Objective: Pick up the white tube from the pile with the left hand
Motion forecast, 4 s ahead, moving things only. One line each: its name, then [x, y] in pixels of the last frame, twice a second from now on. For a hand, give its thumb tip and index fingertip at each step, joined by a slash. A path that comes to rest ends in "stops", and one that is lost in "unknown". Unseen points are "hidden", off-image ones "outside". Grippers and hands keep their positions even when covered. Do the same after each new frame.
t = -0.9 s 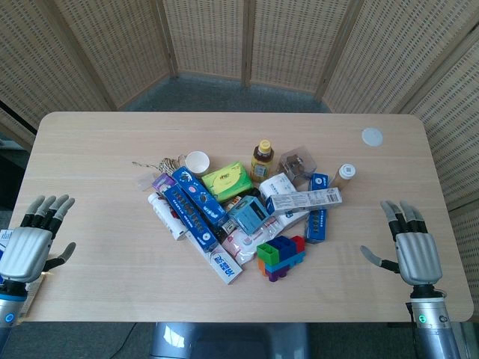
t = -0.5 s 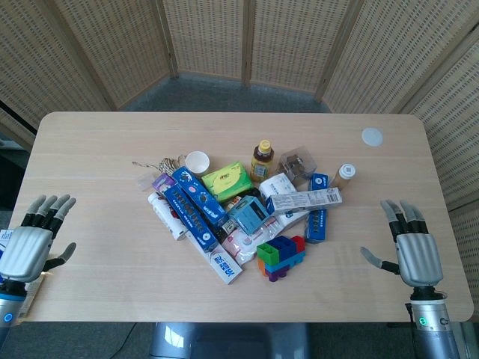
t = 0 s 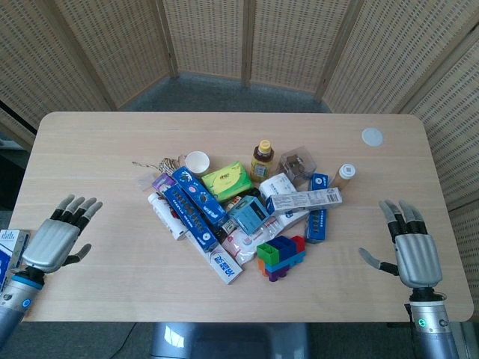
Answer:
white tube: [168, 217] [168, 217] [167, 217] [156, 225] [141, 236] [138, 236] [136, 229] [117, 190] [105, 166]
left robot hand: [89, 245]/[100, 203] [128, 242]/[146, 206] [146, 243]/[167, 210] [136, 251]/[157, 217] [132, 258]/[153, 225] [143, 251]/[153, 233] [138, 243]/[147, 222] [125, 205]/[129, 181] [117, 182]/[117, 156]
right robot hand: [361, 250]/[381, 202] [373, 252]/[398, 204] [378, 253]/[405, 205] [371, 251]/[396, 203] [373, 251]/[397, 202] [384, 255]/[411, 205] [378, 253]/[403, 204] [375, 252]/[399, 204] [373, 252]/[396, 204]

